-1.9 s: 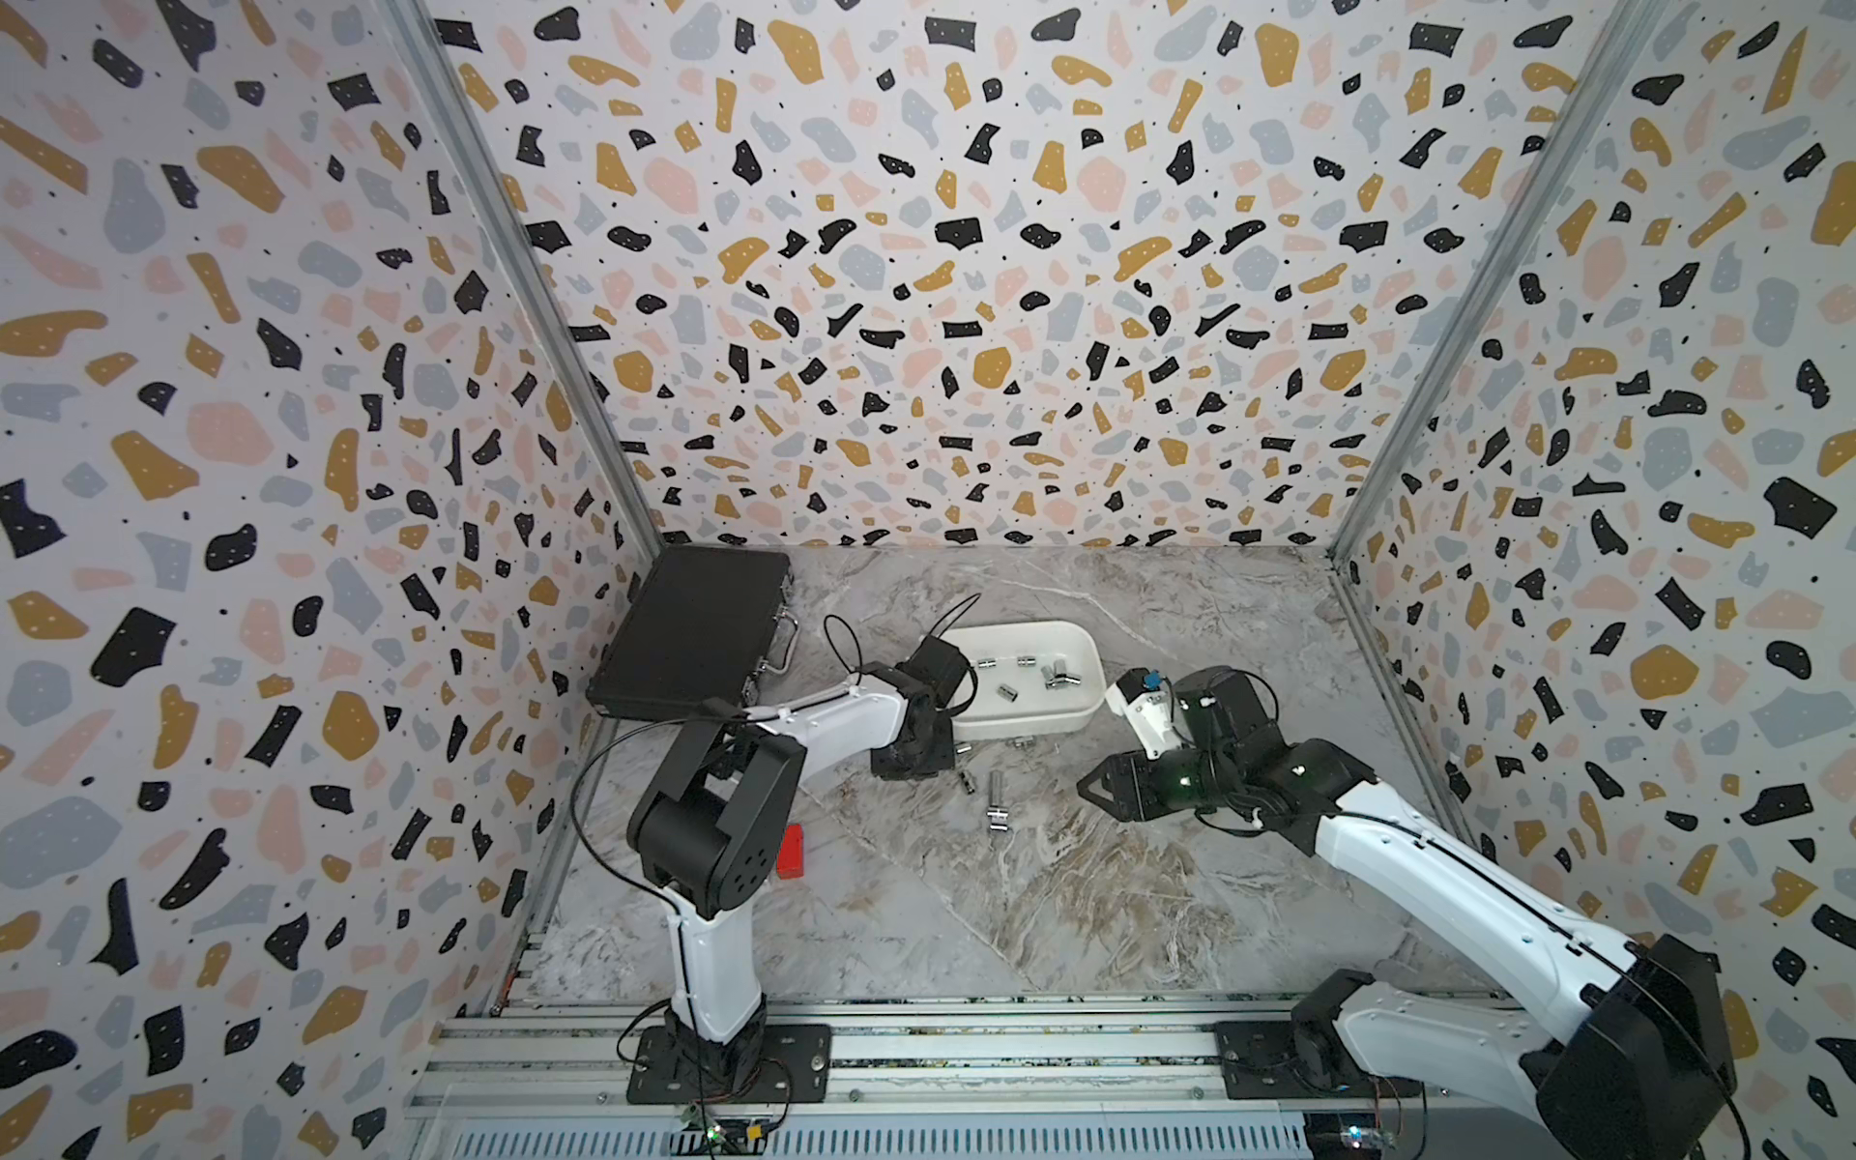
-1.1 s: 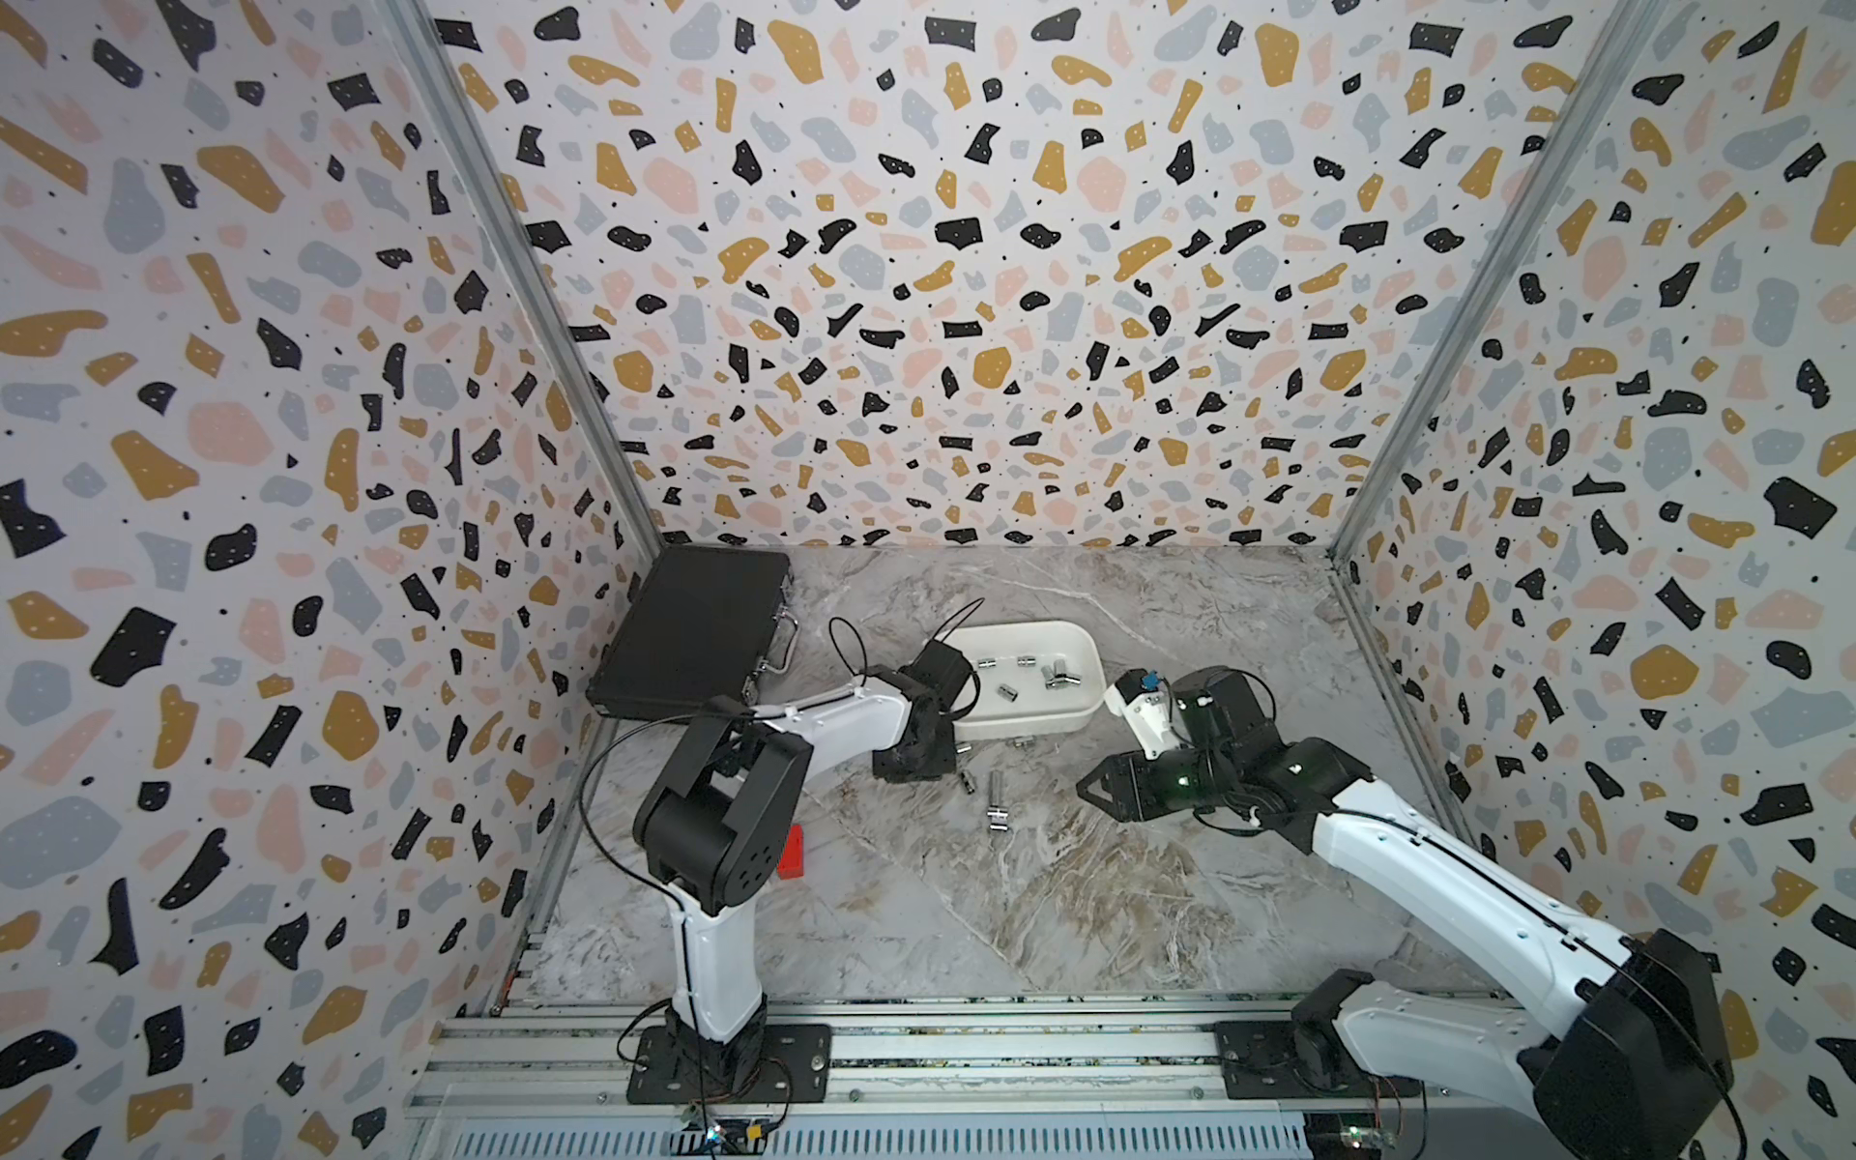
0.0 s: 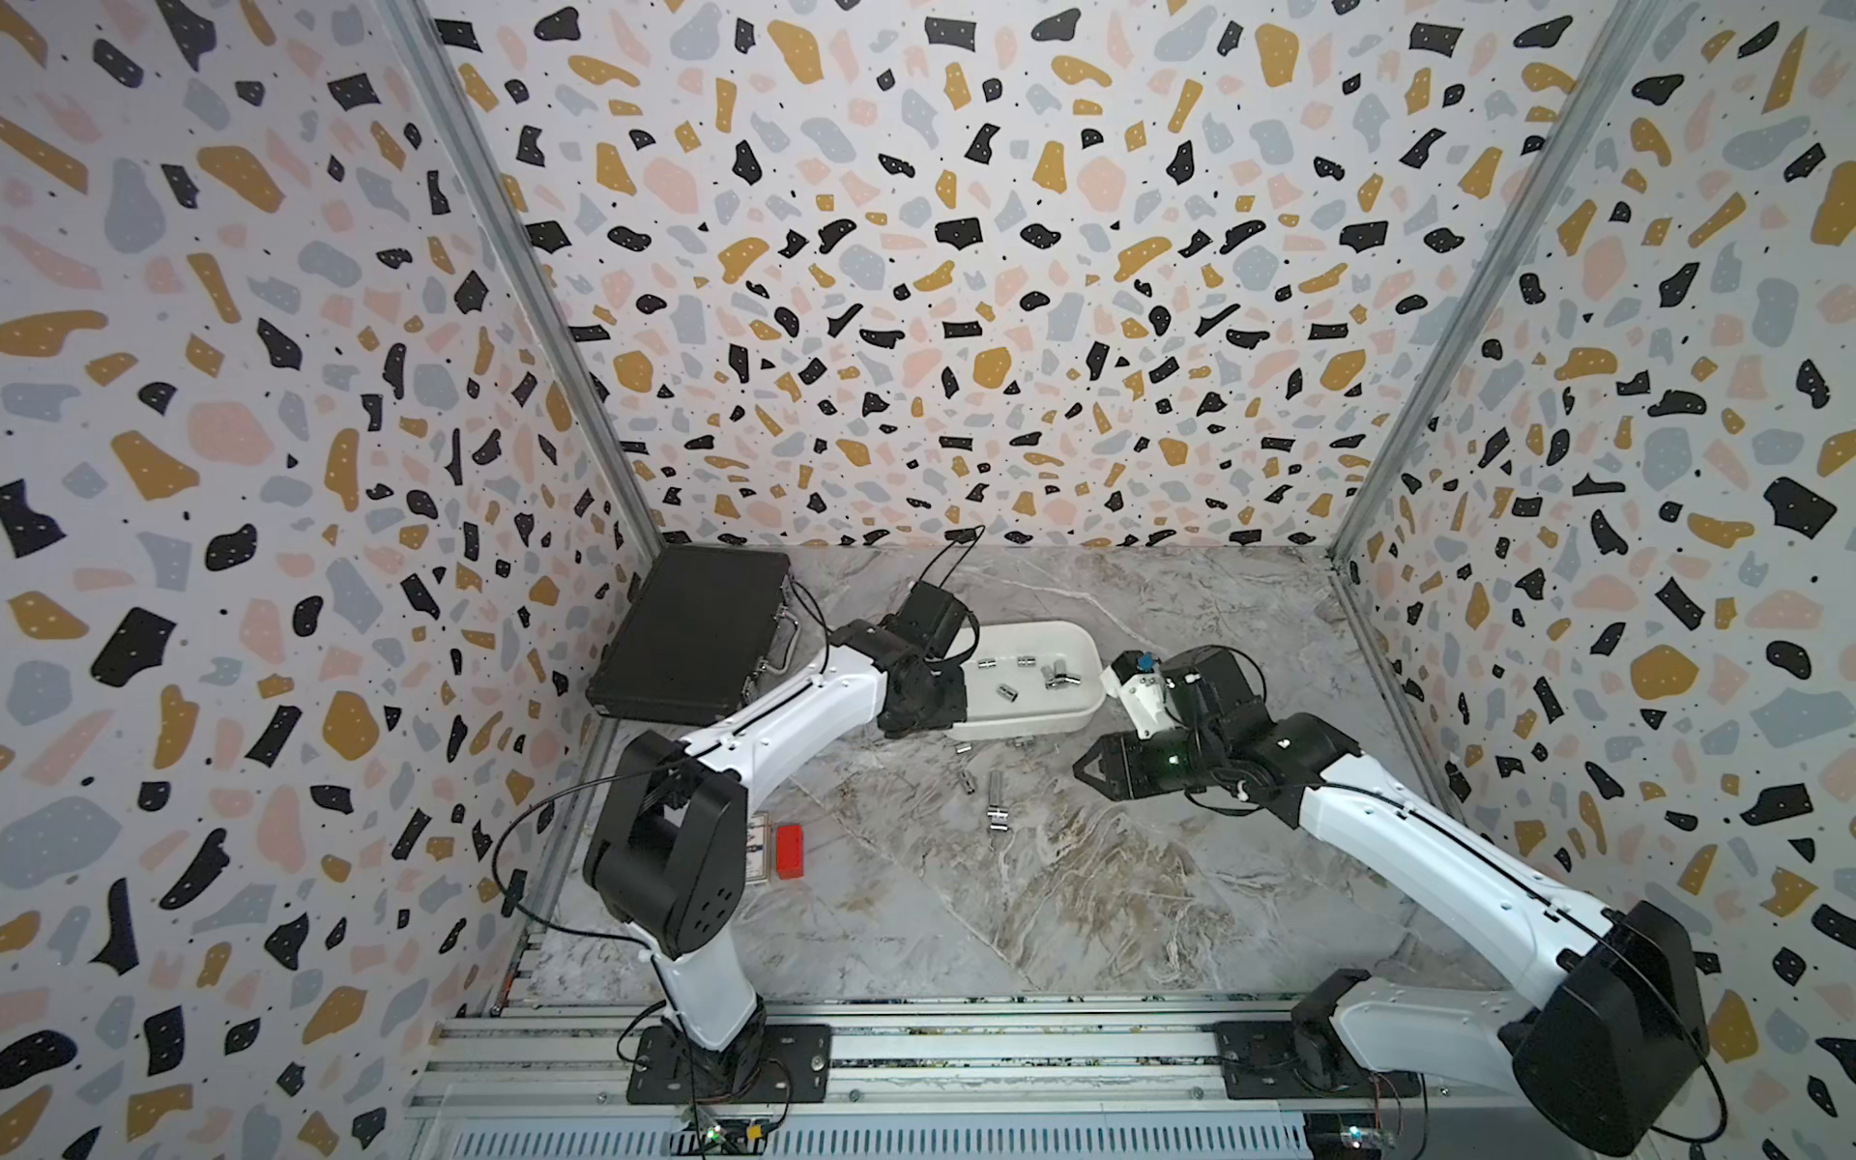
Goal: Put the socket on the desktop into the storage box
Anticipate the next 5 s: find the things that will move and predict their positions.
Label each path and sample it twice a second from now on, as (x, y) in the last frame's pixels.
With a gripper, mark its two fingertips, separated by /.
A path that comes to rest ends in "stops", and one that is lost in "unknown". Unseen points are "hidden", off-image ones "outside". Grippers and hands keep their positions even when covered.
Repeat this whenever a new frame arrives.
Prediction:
left gripper: (919, 731)/(934, 728) (945, 702)/(960, 699) (963, 693)/(977, 690) (965, 697)/(981, 694) (961, 693)/(982, 690) (950, 690)/(976, 687) (938, 715)/(964, 710) (926, 761)/(948, 749) (900, 804)/(918, 787) (874, 832)/(888, 812) (863, 845)/(879, 822)
right gripper: (1073, 768)/(1096, 792) (1079, 763)/(1102, 786) (1082, 763)/(1105, 786) (1084, 763)/(1107, 786) (1086, 763)/(1109, 787) (1087, 764)/(1111, 789) (1087, 766)/(1111, 789) (1085, 768)/(1106, 791) (1065, 788)/(1086, 809) (1031, 802)/(1052, 820) (1001, 808)/(1024, 823)

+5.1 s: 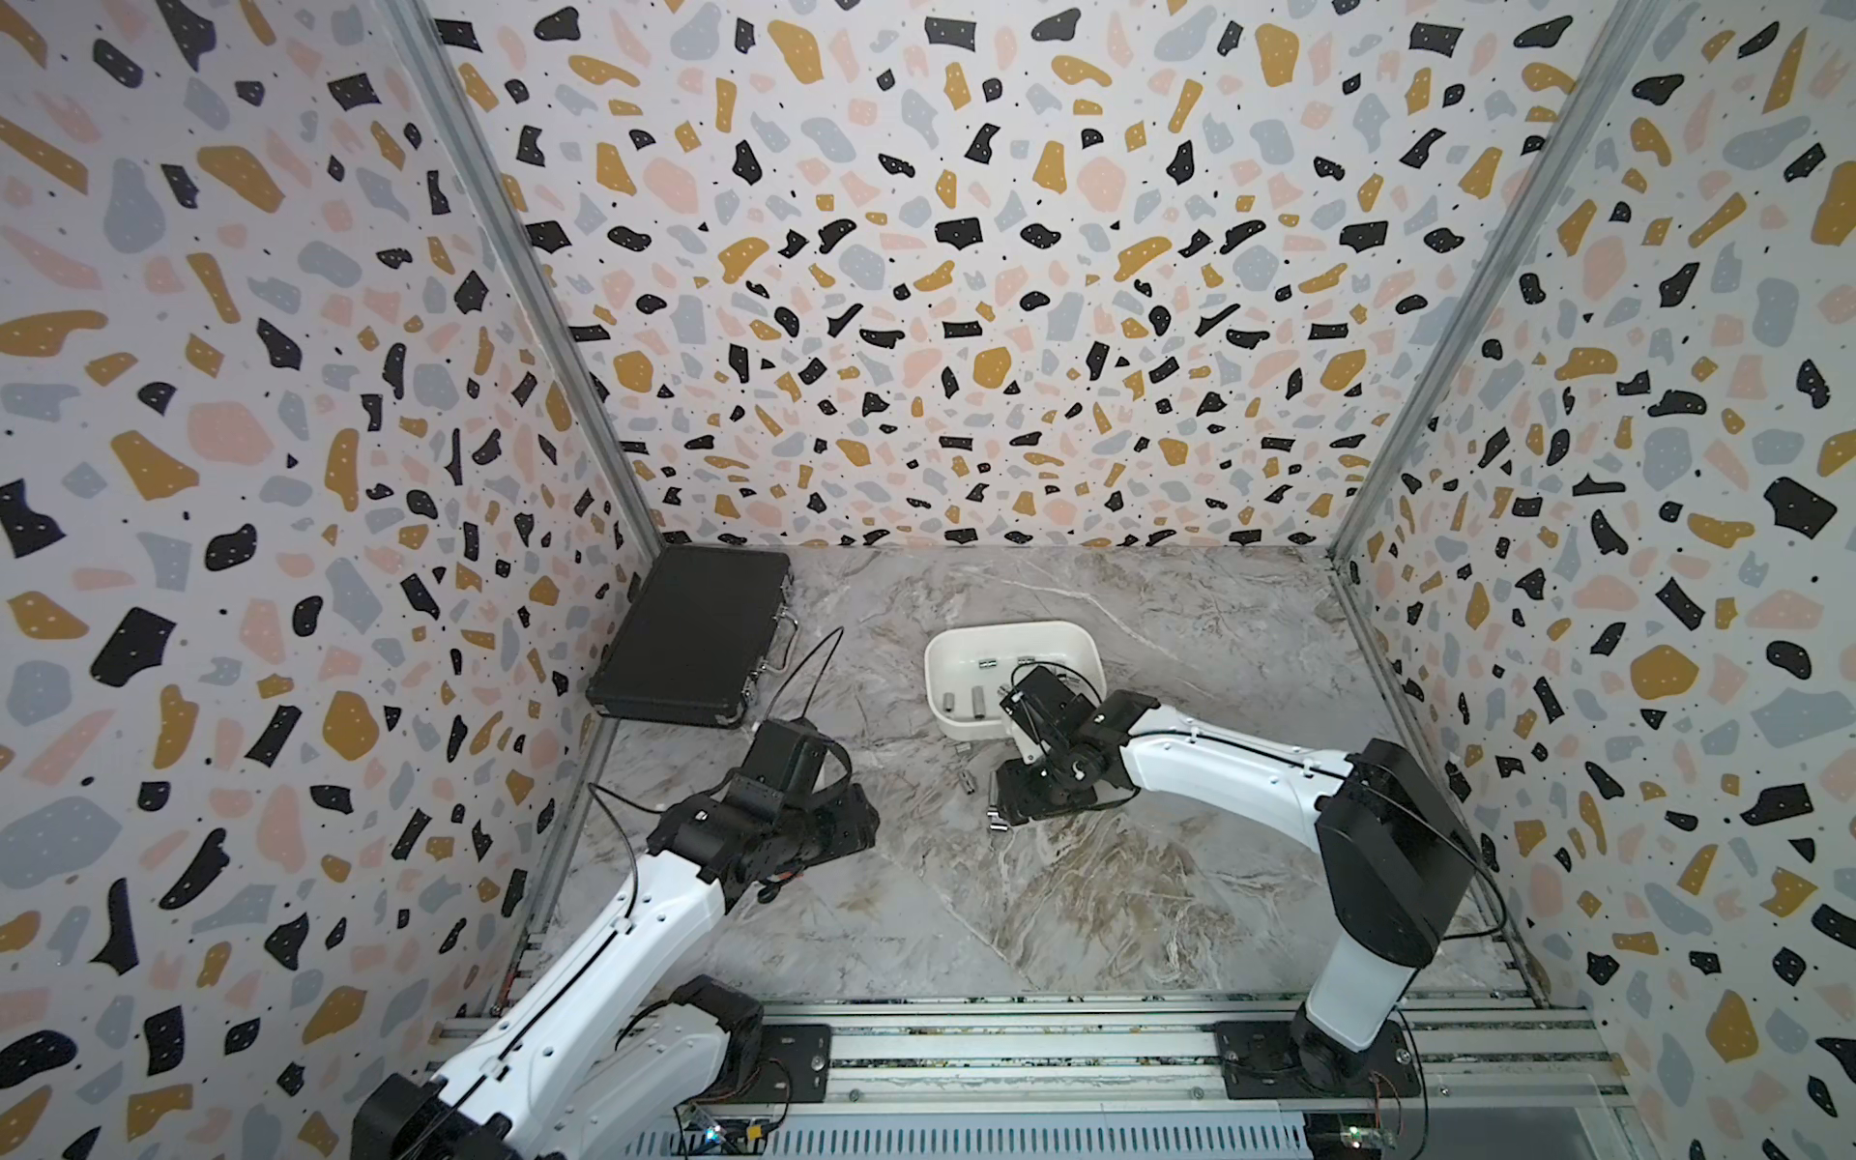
left gripper: (861, 847)/(879, 824) (864, 848)/(881, 825) (866, 849)/(884, 826) (867, 850)/(885, 826) (869, 850)/(887, 826) (875, 847)/(890, 826) (880, 837)/(896, 819) (890, 819)/(907, 802) (897, 801)/(914, 787) stops
right gripper: (998, 809)/(1021, 824) (992, 818)/(1017, 827) (987, 827)/(1013, 831) (988, 832)/(1010, 832) (991, 832)/(1007, 832) (999, 825)/(1013, 828) (1022, 806)/(1036, 809) (1044, 767)/(1058, 770) (1039, 716)/(1053, 719) (1030, 696)/(1044, 699) (1021, 676)/(1035, 679)

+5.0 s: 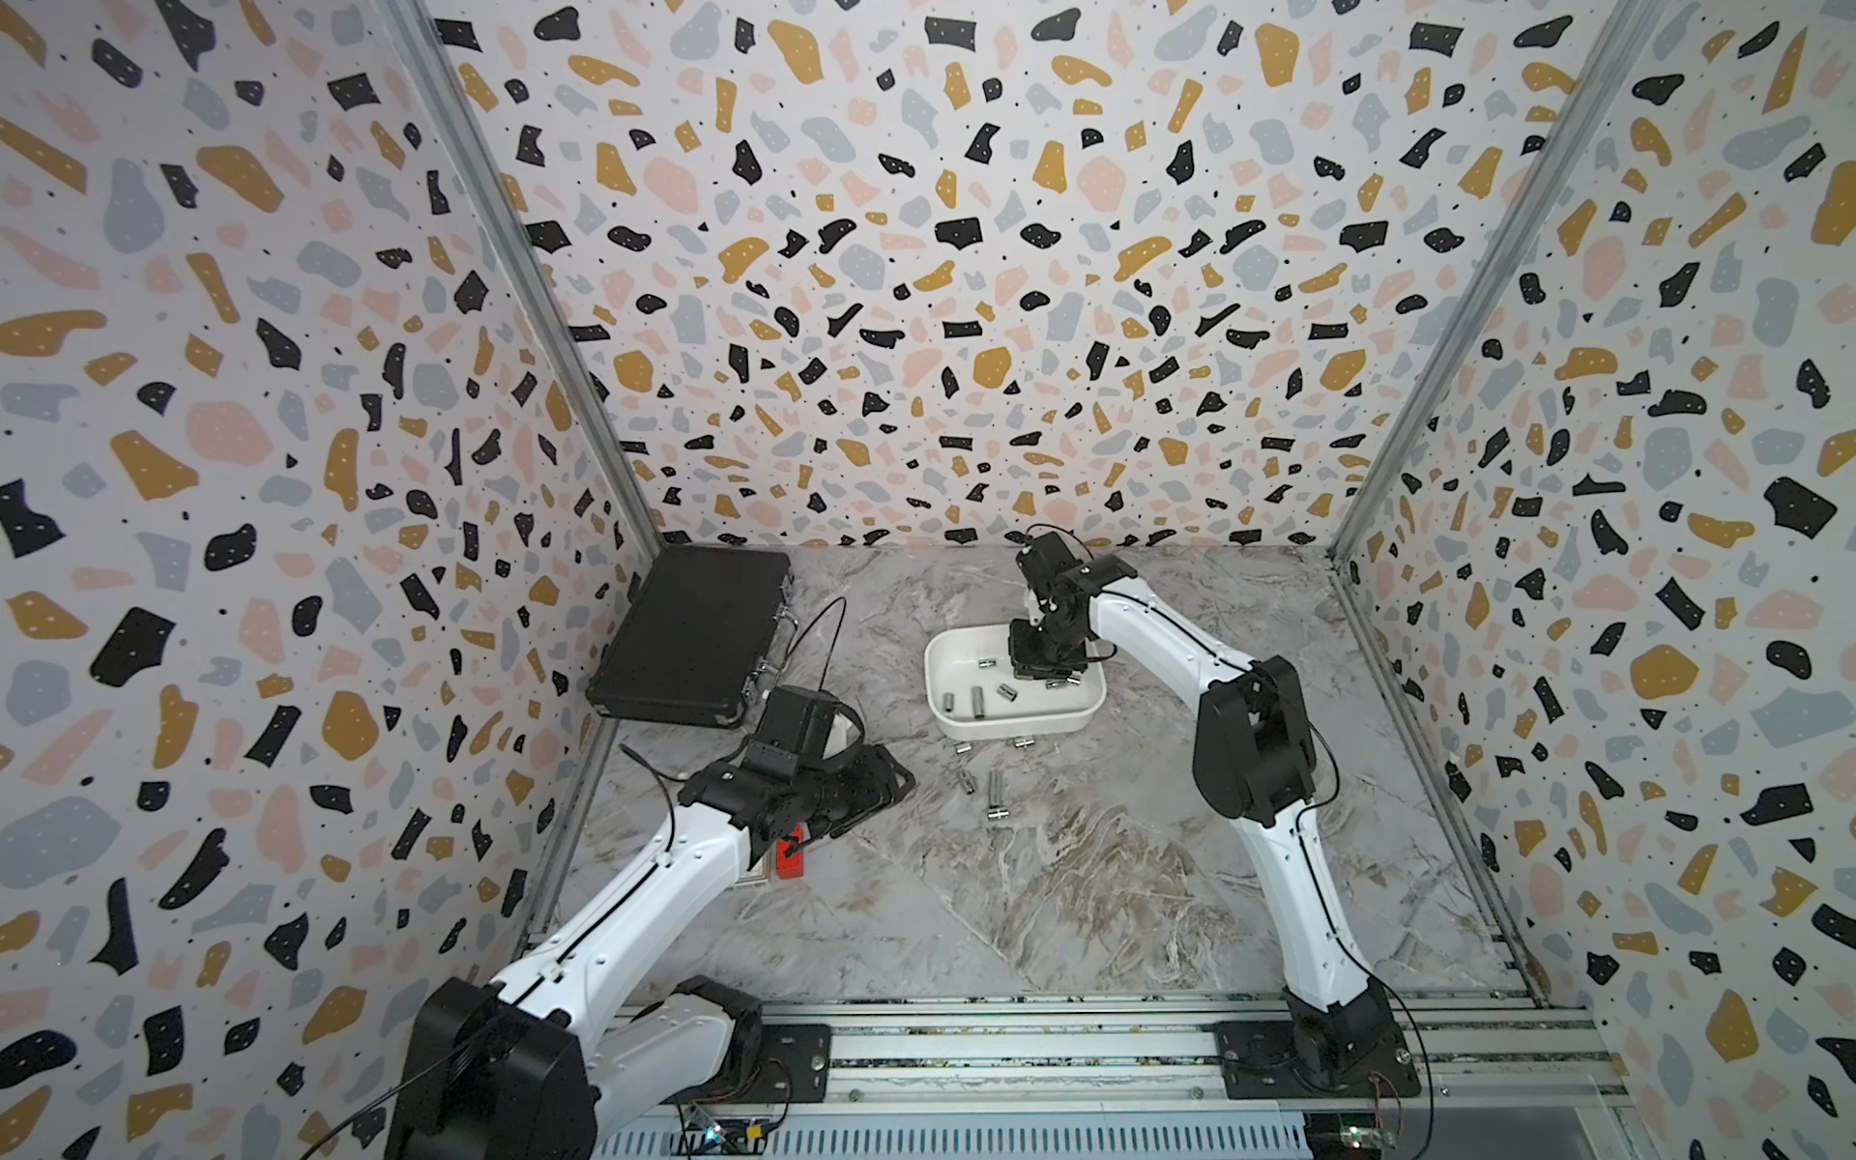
left gripper: (899, 795)/(916, 780) (899, 796)/(916, 781) (897, 802)/(915, 788) (893, 813)/(910, 798) (896, 817)/(914, 803) (904, 824)/(922, 809) (902, 832)/(920, 817) stops
right gripper: (1021, 676)/(1035, 679) (1015, 674)/(1041, 680) (1016, 677)/(1041, 683) (1018, 681)/(1042, 690) (1021, 720)/(1044, 730) (1012, 770)/(1036, 778) (991, 796)/(1017, 800) (980, 810)/(1007, 811) stops

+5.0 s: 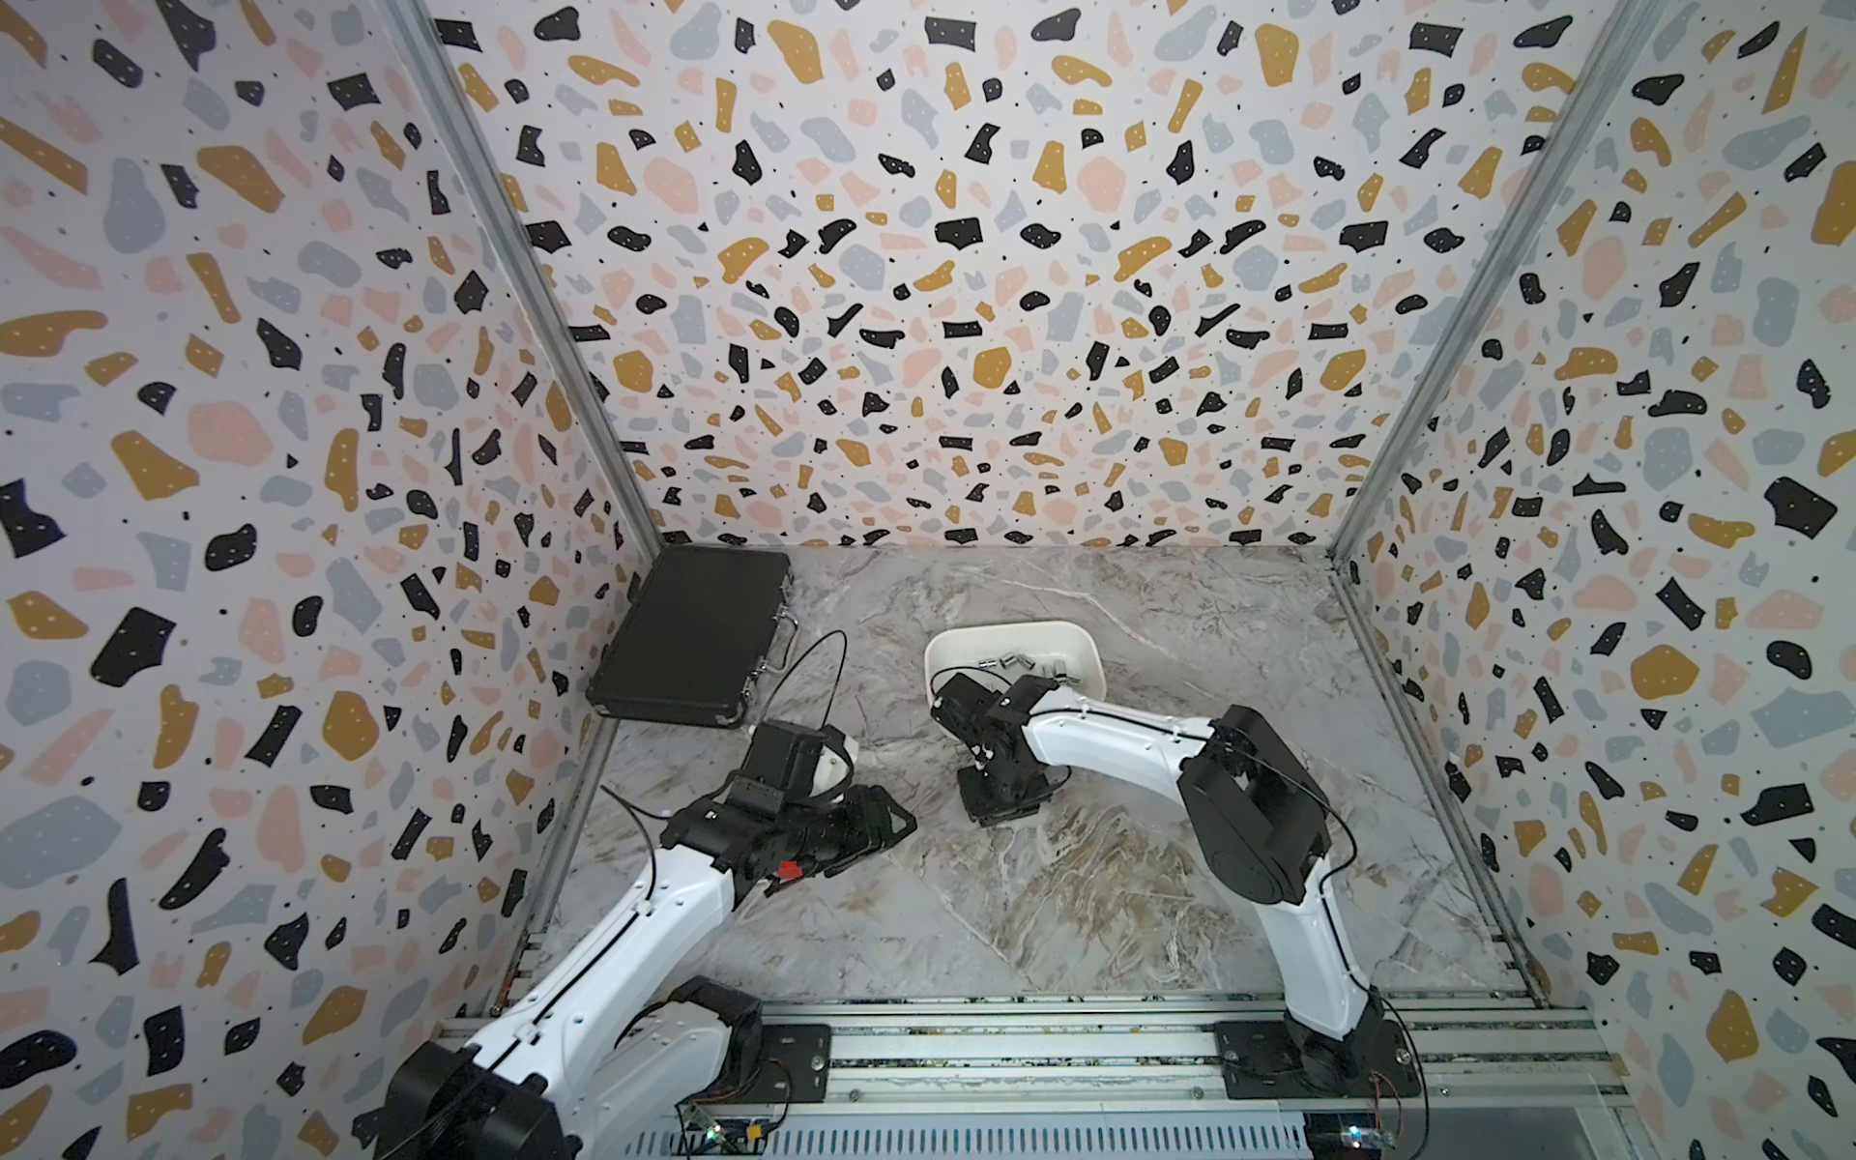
left gripper: (899, 838)/(916, 824) (899, 838)/(916, 824) (902, 835)/(919, 821) (908, 815)/(925, 800) (911, 809)/(928, 795) (908, 809)/(925, 795) (908, 809)/(925, 795) (904, 811)/(921, 797) (900, 807)/(917, 793) (920, 802)/(940, 787) (932, 793)/(957, 784)
right gripper: (980, 821)/(998, 821) (986, 826)/(1001, 826) (992, 797)/(1006, 797) (1015, 713)/(1030, 713) (1021, 673)/(1035, 676) (1017, 671)/(1033, 673) (1015, 673)/(1035, 676) (1019, 681)/(1044, 688) (1040, 708)/(1061, 721) (1065, 753)/(1088, 772) (1077, 781)/(1100, 802)

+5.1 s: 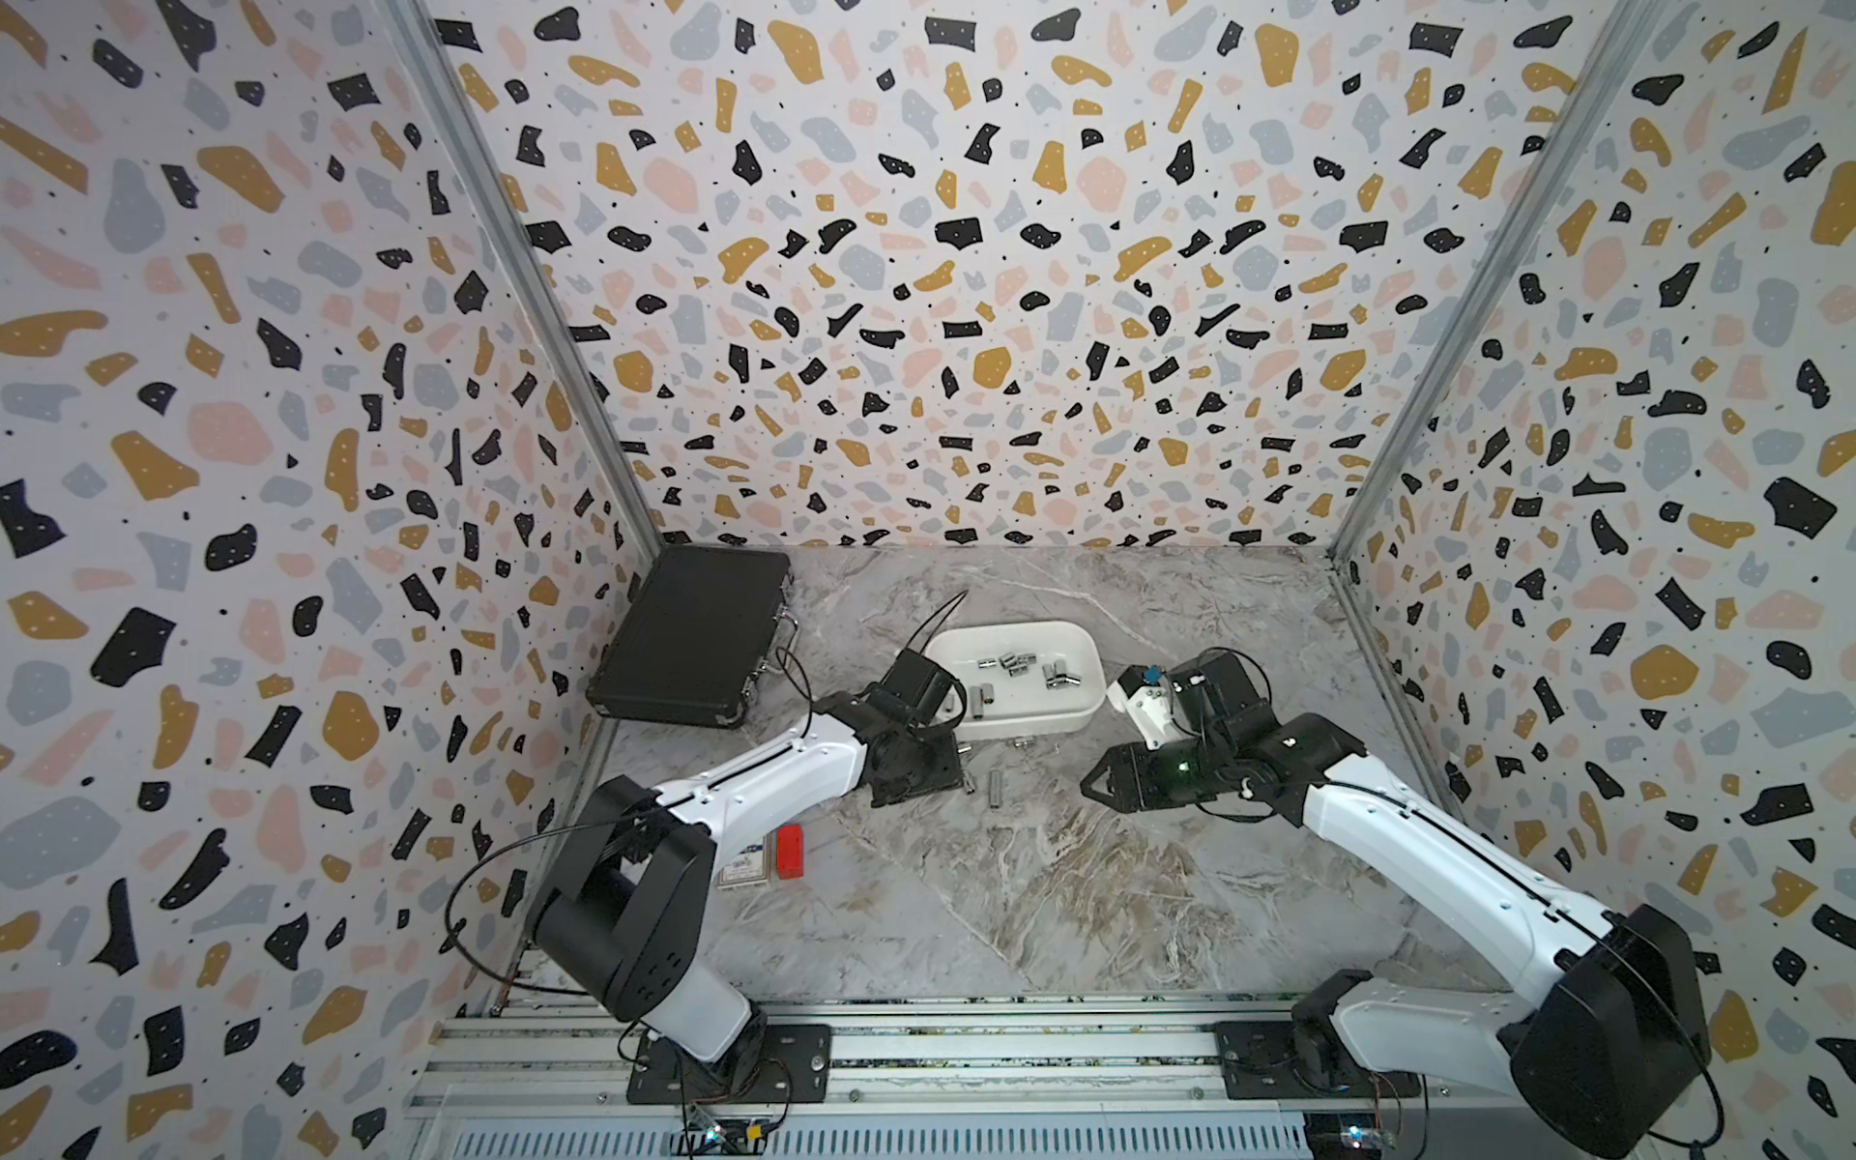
slim metal socket: (966, 780) hidden hidden hidden hidden hidden hidden hidden hidden hidden (963, 696)
left gripper: (934, 792)/(960, 783) (945, 783)/(974, 774) (948, 789)/(977, 780) (951, 792)/(977, 783) (954, 792)/(969, 786) (956, 768)/(970, 762) (958, 734)/(973, 728) (960, 698)/(974, 692) stops

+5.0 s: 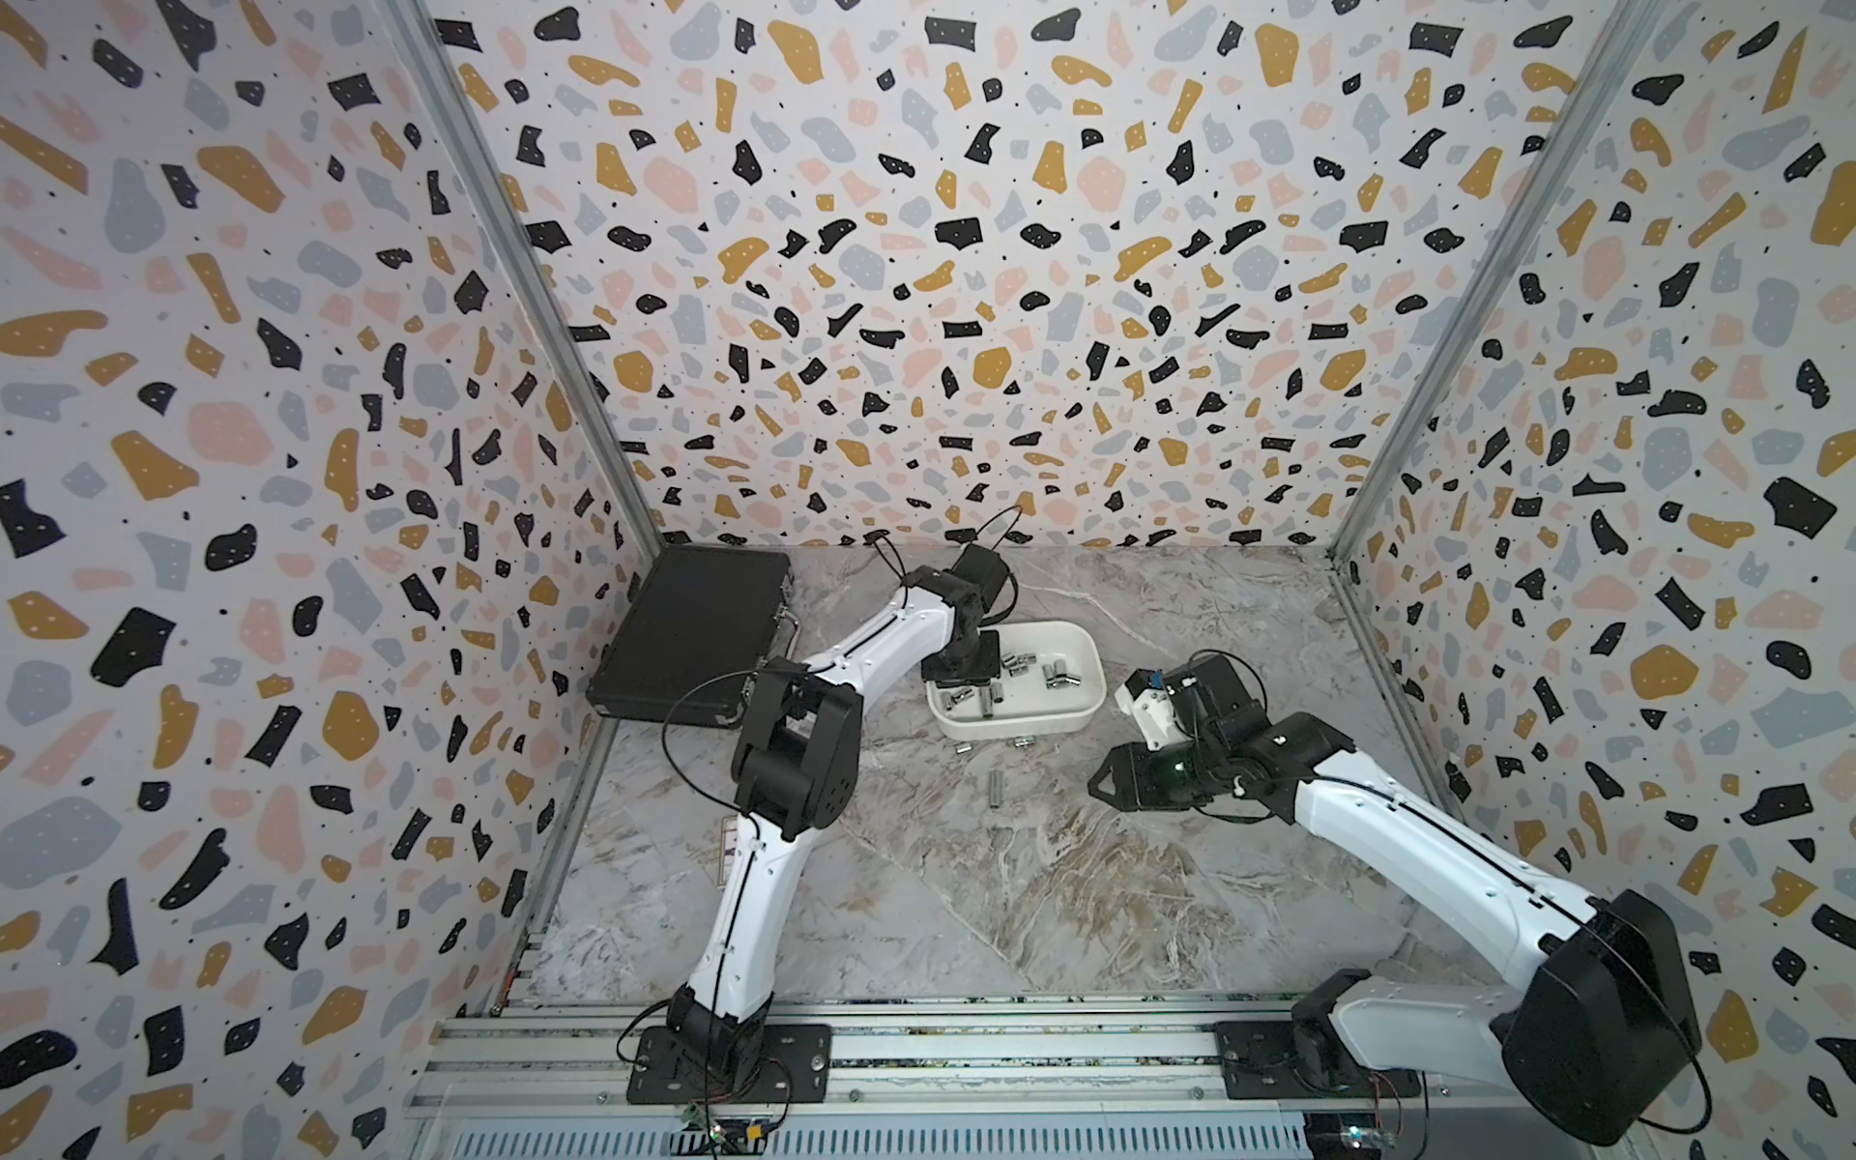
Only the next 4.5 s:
left gripper: (951, 687)/(980, 681) (942, 676)/(971, 673) (937, 720)/(964, 710) (923, 762)/(944, 747) (904, 782)/(921, 765) (888, 791)/(905, 774) (879, 797)/(897, 779) stops
right gripper: (1087, 786)/(1111, 806) (1087, 783)/(1111, 806) (1082, 774)/(1105, 796) (1055, 767)/(1078, 785) (1026, 769)/(1050, 783) (1002, 775)/(1027, 783) (983, 788)/(1011, 787) stops

